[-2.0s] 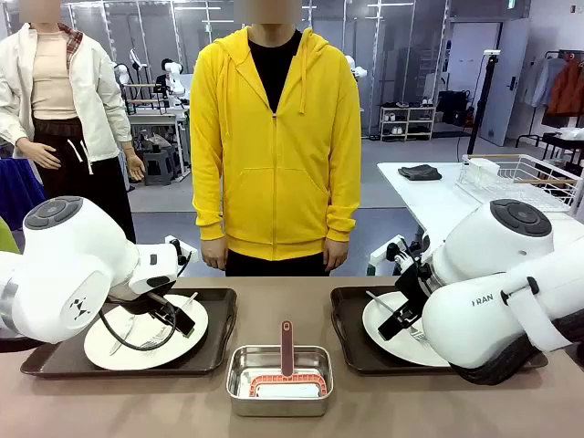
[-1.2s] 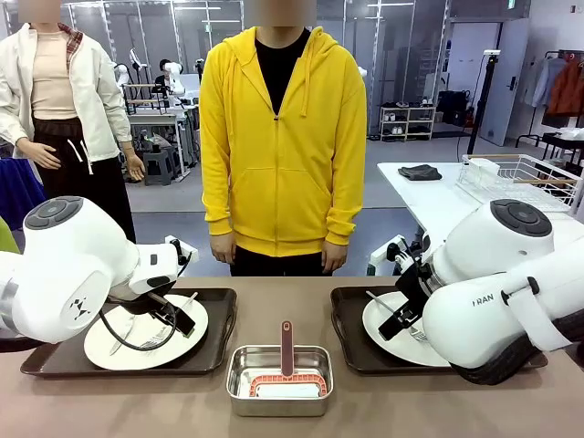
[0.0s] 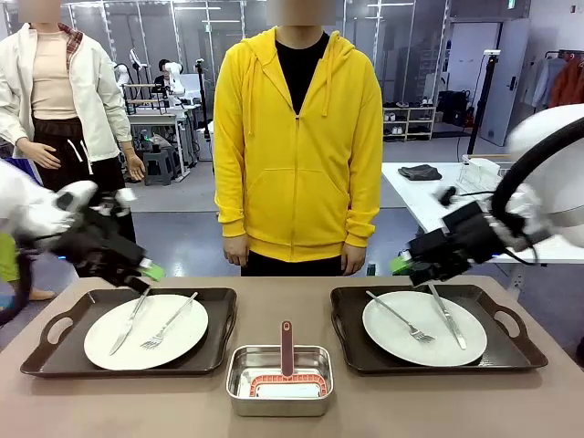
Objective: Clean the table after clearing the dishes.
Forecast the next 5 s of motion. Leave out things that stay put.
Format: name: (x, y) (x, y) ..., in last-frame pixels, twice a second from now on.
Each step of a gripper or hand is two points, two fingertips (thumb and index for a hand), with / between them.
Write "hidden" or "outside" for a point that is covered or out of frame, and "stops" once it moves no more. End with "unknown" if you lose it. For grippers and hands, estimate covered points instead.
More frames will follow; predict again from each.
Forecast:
dark brown tray: (132, 332) (132, 332) (132, 332) (132, 332) (132, 332) (196, 293) (276, 244) (374, 204) (422, 198) (436, 194) (439, 194)
white plate: (146, 332) (146, 332) (146, 332) (146, 332) (146, 332) (204, 290) (277, 238) (378, 201) (412, 193) (429, 191) (436, 191)
silver knife: (130, 321) (130, 321) (130, 321) (130, 321) (130, 321) (187, 285) (259, 240) (370, 203) (411, 194) (427, 193) (434, 193)
silver fork: (168, 323) (168, 323) (168, 323) (168, 323) (168, 323) (221, 283) (287, 233) (378, 198) (413, 190) (427, 189) (434, 189)
hand on the left: (246, 262)/(242, 266) (260, 262)/(255, 266) (231, 257)/(227, 263) (127, 266)/(111, 273) (76, 299)/(58, 311) (135, 276)/(118, 291) (216, 237)/(203, 255) (370, 203)/(370, 224) (433, 202)/(429, 214) (448, 198)/(448, 211) (443, 196)/(440, 209)
hand on the right: (343, 267)/(345, 275) (353, 268)/(355, 275) (321, 258)/(322, 267) (269, 265)/(271, 286) (238, 283)/(243, 313) (270, 254)/(276, 275) (315, 212)/(322, 222) (359, 180)/(370, 181) outside outside (413, 165)/(422, 164)
robot's left gripper: (166, 282)/(152, 291) (38, 273)/(39, 306) outside outside outside outside outside (129, 208)/(118, 227) (260, 257)/(247, 247) (277, 278)/(268, 263) (275, 275)/(272, 260)
robot's right gripper: (408, 283)/(388, 271) (533, 287)/(528, 252) outside outside stops

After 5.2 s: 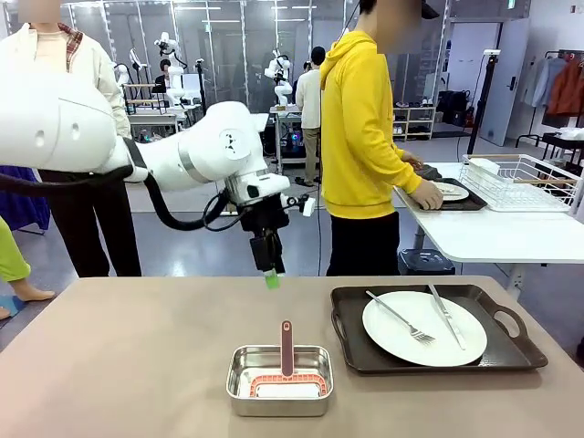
silver knife: (436, 193) (435, 193) (435, 189) (437, 170) (440, 149) (452, 147) (467, 151) (478, 154) hidden hidden hidden
pink lint roller: (287, 369) (287, 369) (287, 369) (287, 369) (287, 369) (262, 353) (230, 334) (205, 319) stops
dark gray cloth: (420, 172) (416, 171) (414, 163) (423, 143) (435, 144) (427, 144) (415, 144) (405, 144) hidden hidden hidden
hand on the left: (441, 195)/(436, 208) (439, 192)/(434, 201) (437, 185)/(431, 192) (433, 166)/(429, 174) (429, 148)/(426, 158) (446, 145)/(445, 150) (468, 144)/(471, 144) (482, 146)/(487, 143) (466, 161)/(468, 161) (451, 175)/(448, 179) (442, 183)/(440, 187)
hand on the right: (413, 165)/(422, 164) outside outside (406, 136)/(413, 134) (417, 137)/(427, 135) outside outside outside outside outside outside
robot's left gripper: (275, 287)/(282, 273) (273, 316)/(282, 316) (290, 327)/(293, 332) (287, 338)/(289, 342) (289, 345)/(289, 346) (288, 343)/(288, 344) (257, 296)/(256, 297) (177, 303)/(173, 306) (177, 308)/(172, 312) (178, 309)/(173, 313) (190, 302)/(185, 308)

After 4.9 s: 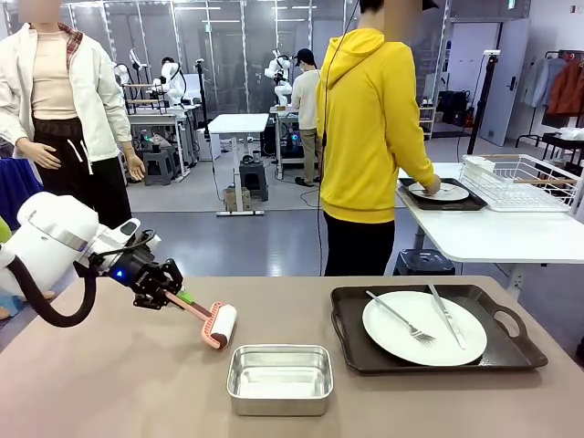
white plate: (439, 191) (439, 191) (439, 191) (439, 191) (439, 191) (439, 191) (439, 191) (438, 189) (433, 181) (429, 173) (433, 169)
silver fork: (435, 189) (442, 174) (438, 162) (436, 159) (440, 159) (477, 152) (482, 166) hidden hidden hidden hidden
pink lint roller: (207, 320) (171, 320) (104, 320) (50, 314) (41, 290) (46, 294) (63, 274) (139, 227) (204, 288) (268, 349) (277, 352)
dark gray cloth: hidden hidden (435, 159) (430, 155) (410, 151) (400, 152) (403, 155) hidden hidden hidden (421, 158)
hand on the left: (438, 187)/(433, 193) (443, 169)/(445, 171) (432, 155)/(428, 166) (429, 153)/(425, 165) (442, 155)/(440, 161) (479, 147)/(483, 145) (480, 166)/(484, 168) (461, 185)/(464, 189) (451, 178)/(450, 183) (440, 171)/(436, 177) (438, 164)/(434, 172)
robot's left gripper: (191, 303)/(186, 308) (165, 302)/(160, 307) (82, 303)/(77, 308) (31, 295)/(24, 299) (15, 268)/(8, 270) (23, 276)/(17, 279) (34, 259)/(28, 261) (133, 192)/(131, 189) (233, 261)/(236, 257) (269, 315)/(272, 310) (280, 320)/(282, 316)

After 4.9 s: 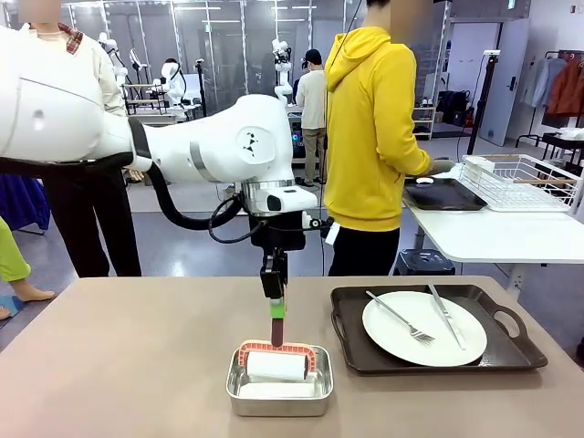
white plate: (428, 168) (449, 171) (448, 168) (465, 158) (535, 138) (540, 160) (542, 167) stops
pink lint roller: (277, 349) (275, 363) (274, 362) (274, 361) (274, 361) (274, 367) stops
dark gray cloth: (418, 157) (430, 161) (434, 160) (449, 153) (425, 162) hidden hidden hidden (425, 162) (415, 169) (415, 170)
hand on the left: (433, 162)/(431, 171) (451, 168)/(445, 176) (451, 164)/(445, 173) (467, 157)/(461, 165) (542, 132)/(540, 140) (554, 137)/(556, 147) (564, 149)/(572, 153) (456, 189)/(452, 200) (359, 235)/(360, 243) (391, 221)/(383, 226) (379, 229)/(372, 235)
hand on the right: outside outside outside (435, 151)/(446, 150) outside outside outside outside (420, 160)/(431, 160) (396, 168)/(404, 164) outside
robot's left gripper: (279, 317)/(281, 312) (279, 334)/(282, 329) (279, 320)/(283, 310) (281, 314)/(285, 302) (281, 315)/(285, 303) (281, 313)/(284, 302) (219, 244)/(213, 257) (78, 227)/(80, 263) outside outside outside

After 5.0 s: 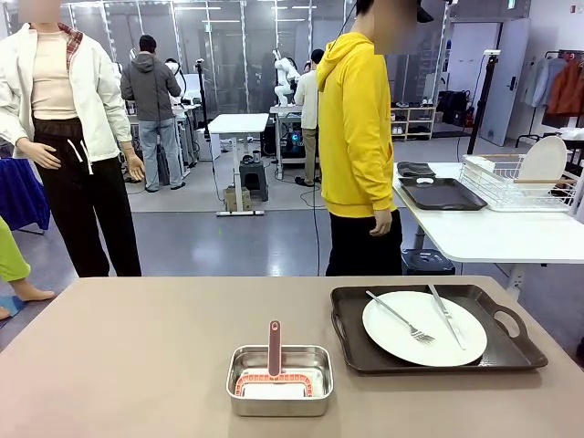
dark brown tray: (435, 329) (435, 329) (435, 329) (435, 329) (435, 329) (435, 329) (435, 329) (432, 328) (408, 311) (355, 267) (352, 233)
white plate: (424, 328) (424, 328) (424, 328) (424, 328) (424, 328) (424, 328) (424, 328) (422, 327) (401, 311) (351, 266) (351, 231)
silver fork: (402, 318) (402, 318) (402, 318) (402, 318) (402, 318) (402, 318) (402, 318) (400, 317) (380, 303) (333, 260) (336, 229)
silver knife: (447, 317) (447, 317) (447, 317) (447, 317) (447, 317) (447, 317) (447, 317) (444, 315) (422, 300) (369, 258) (358, 223)
hand on the left: (379, 229)/(372, 235) (379, 222)/(371, 227) (327, 228)/(322, 235) (276, 235)/(272, 242) (224, 242)/(223, 249) (225, 265)/(223, 273) (283, 268)/(280, 278) (318, 290)/(313, 311) (325, 279)/(312, 304) (283, 239)/(272, 264) (299, 217)/(297, 240)
hand on the right: outside outside outside outside (318, 246)/(320, 255) (349, 271)/(351, 278) (448, 263)/(465, 269) (494, 296)/(512, 308) (470, 281)/(483, 290) (406, 241)/(418, 251) (377, 207)/(388, 213)
robot's right gripper: outside outside outside outside outside outside outside outside outside outside (565, 257)/(553, 222)

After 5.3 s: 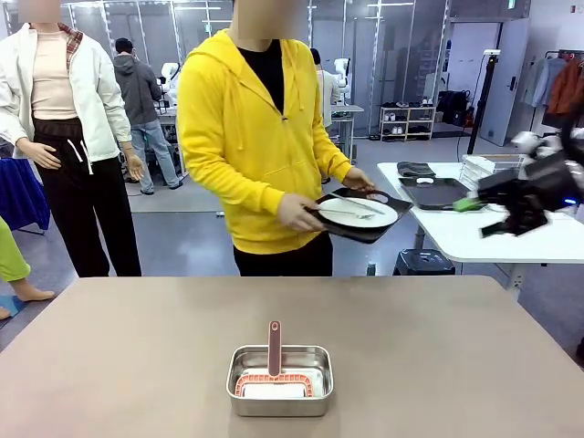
dark brown tray: (358, 214) (406, 193) (435, 191) (441, 192) (443, 192) (443, 192) hidden hidden hidden hidden (443, 192)
white plate: (358, 213) (406, 189) (432, 187) (440, 189) (443, 190) (443, 190) hidden hidden hidden hidden hidden
silver fork: (345, 213) (398, 190) (428, 189) (437, 191) (441, 193) (441, 193) hidden (457, 138) (452, 139) (446, 142) (442, 143)
silver knife: (358, 203) (403, 183) (429, 183) (436, 185) (439, 186) hidden hidden hidden hidden hidden hidden
dark gray cloth: (415, 170) hidden (415, 170) (415, 170) (415, 170) hidden hidden (433, 139) (434, 142) (437, 146) (439, 149)
hand on the left: (318, 207)/(321, 228) (381, 188)/(384, 204) (433, 190)/(428, 201) (436, 196)/(432, 208) (426, 196)/(423, 211) outside outside (454, 143)/(456, 150) (447, 144)/(448, 152) (438, 145)/(437, 154) (432, 146)/(429, 156)
hand on the right: (364, 187)/(375, 190) outside (411, 162)/(420, 162) outside outside outside outside (425, 138)/(434, 138) (427, 139)/(437, 140) (430, 142)/(439, 142) (433, 143)/(442, 144)
robot's right gripper: (477, 234)/(455, 209) (374, 241)/(348, 236) (313, 270)/(295, 277) (281, 300)/(273, 308) (283, 298)/(276, 306) (282, 301)/(277, 309) (284, 315)/(281, 320) (281, 333)/(280, 336) (276, 345)/(276, 345) (274, 344)/(273, 343) (269, 338)/(268, 337)

